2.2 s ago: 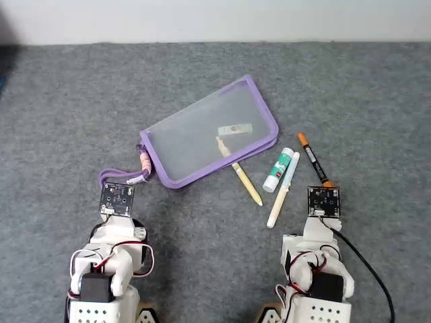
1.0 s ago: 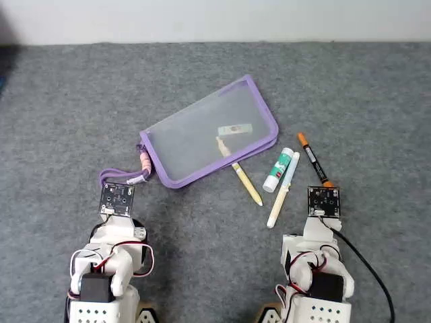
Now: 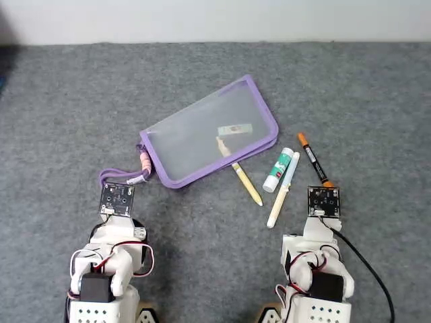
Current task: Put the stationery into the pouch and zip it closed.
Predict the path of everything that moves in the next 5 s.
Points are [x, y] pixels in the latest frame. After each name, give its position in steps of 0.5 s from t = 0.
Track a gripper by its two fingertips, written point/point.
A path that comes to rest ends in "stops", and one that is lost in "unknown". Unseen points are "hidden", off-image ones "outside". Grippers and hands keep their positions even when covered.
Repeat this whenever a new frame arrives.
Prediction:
purple mesh zipper pouch: [210, 133] [210, 133] [210, 133] [210, 132] [202, 124] [190, 114] [189, 114] [189, 114] [189, 114] [188, 113] [180, 105]
left gripper: [125, 219]/[132, 220] [109, 179]/[114, 179] [143, 182]/[151, 184] [178, 178]/[186, 182] [179, 166]/[187, 170] [167, 151]/[174, 155] [159, 145]/[166, 150] [154, 153]/[162, 160] [150, 157]/[161, 168] [155, 146]/[170, 163] [157, 132]/[173, 140]

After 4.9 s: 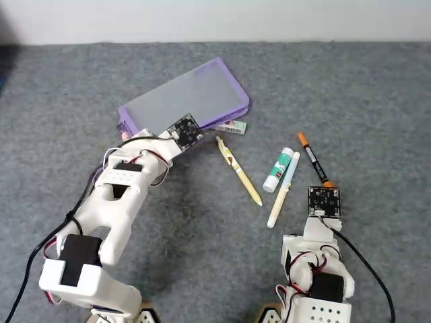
purple mesh zipper pouch: [184, 106] [167, 98] [139, 104] [181, 133] [202, 143] [192, 141] [195, 153] [197, 153] [197, 153] [197, 151] [200, 138]
small eraser in paper sleeve: [229, 126] [229, 126] [229, 126] [229, 126] [229, 127] [247, 113] [255, 108] stops
left gripper: [159, 135]/[176, 143] [151, 121]/[161, 127] [141, 102]/[149, 106] [187, 118]/[193, 122] [213, 118]/[220, 122] [161, 142]/[170, 144] [149, 170]/[157, 173] [144, 166]/[152, 169] [142, 178]/[151, 180] [155, 201]/[164, 205] [167, 184]/[175, 188]
right gripper: [310, 232]/[317, 232] [310, 232]/[317, 232] [310, 232]/[317, 232] [310, 232]/[317, 232] [310, 232]/[317, 232] [310, 232]/[317, 232] [310, 232]/[317, 232] [310, 232]/[317, 232] [307, 232]/[313, 232] [292, 229]/[299, 229] [279, 212]/[287, 211]

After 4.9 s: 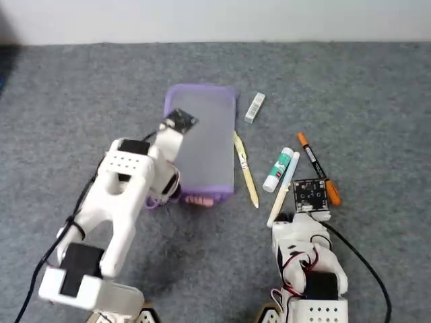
purple mesh zipper pouch: [199, 141] [204, 124] [204, 124] [204, 124] [204, 124] [205, 122] [206, 119] [205, 115] [202, 112] [192, 108] [188, 109]
left gripper: [168, 191]/[176, 195] [163, 157]/[171, 160] [145, 155]/[153, 157] [87, 160]/[96, 159] [50, 192]/[59, 189] [45, 198]/[54, 195] [39, 205]/[48, 202] [30, 205]/[40, 201] [23, 206]/[32, 202] [60, 200]/[71, 198] [72, 186]/[83, 185]
right gripper: [284, 213]/[292, 213] [260, 205]/[267, 203] [245, 199]/[252, 197] [222, 200]/[231, 195] [202, 204]/[209, 191] [200, 197]/[205, 184] [198, 190]/[201, 178] [182, 158]/[185, 150] [165, 122]/[169, 116] [137, 77]/[141, 72] [163, 40]/[169, 36]

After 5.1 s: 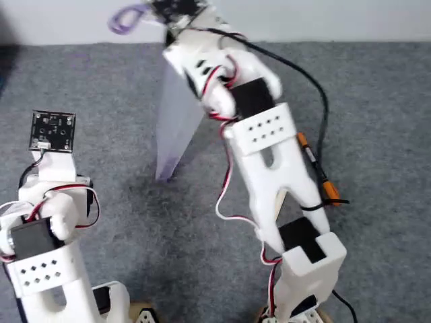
purple mesh zipper pouch: [187, 109] [203, 128] [204, 157] [200, 183] [199, 184] [199, 184] [200, 183] [201, 177] [203, 165] [204, 152] [205, 145]
left gripper: [73, 183]/[84, 182] [111, 175]/[129, 178] [144, 166]/[171, 173] [117, 160]/[151, 165] [48, 170]/[81, 165] [20, 180]/[51, 172] [20, 180]/[51, 172] [26, 178]/[57, 171] [42, 172]/[73, 166] [58, 165]/[88, 162] [75, 159]/[106, 157]
right gripper: [171, 32]/[177, 29] [219, 73]/[230, 68] [215, 106]/[239, 98] [200, 130]/[234, 117] [204, 178]/[225, 163] [199, 241]/[210, 223] [200, 246]/[210, 234] [202, 231]/[208, 225] [195, 194]/[201, 189] [187, 157]/[194, 153] [184, 136]/[191, 133]

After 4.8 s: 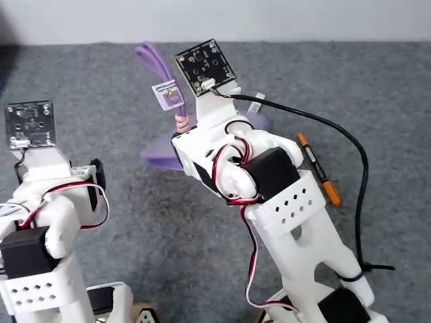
purple mesh zipper pouch: [205, 145] [205, 145] [201, 143] [182, 136] [162, 128] [153, 121] [173, 124] [183, 136] [183, 145] [172, 146] [168, 138]
left gripper: [67, 161]/[97, 159] [87, 156]/[121, 154] [103, 150]/[138, 148] [105, 142]/[132, 140] [107, 134]/[126, 132] [103, 122]/[117, 121] [115, 128]/[128, 128] [111, 134]/[124, 135] [109, 144]/[124, 145] [106, 152]/[121, 153] [126, 153]/[137, 153]
right gripper: [183, 135]/[190, 131] [185, 138]/[191, 135] [182, 134]/[189, 131] [162, 100]/[169, 96] [141, 65]/[149, 61] [134, 40]/[142, 36] [168, 73]/[175, 69] [167, 94]/[175, 91] [157, 105]/[165, 102] [150, 103]/[158, 100] [146, 85]/[154, 82]

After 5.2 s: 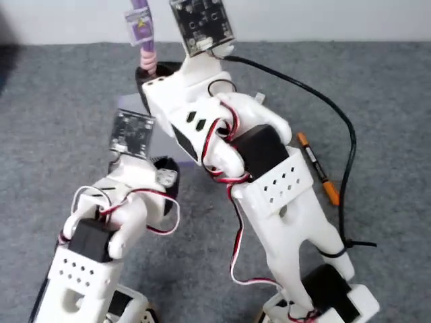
purple mesh zipper pouch: [170, 131] [162, 136] [155, 164] [145, 168] [143, 170] [140, 171] [139, 173] [147, 176] [164, 178] [175, 181] [181, 184]
left gripper: [159, 157]/[167, 157] [105, 152]/[110, 152] [51, 172]/[56, 171] [69, 187]/[80, 186] [81, 185]/[103, 188] [93, 183]/[126, 190] [102, 184]/[123, 188] [106, 185]/[113, 186] [108, 186]/[114, 187] [109, 189]/[124, 190] [110, 190]/[139, 194]
right gripper: [145, 73]/[154, 71] [133, 95]/[141, 92] [109, 153]/[116, 148] [115, 163]/[122, 158] [115, 163]/[122, 158] [115, 162]/[121, 158] [115, 166]/[122, 161] [130, 174]/[137, 169] [171, 173]/[178, 170] [201, 165]/[209, 161] [201, 166]/[209, 162]

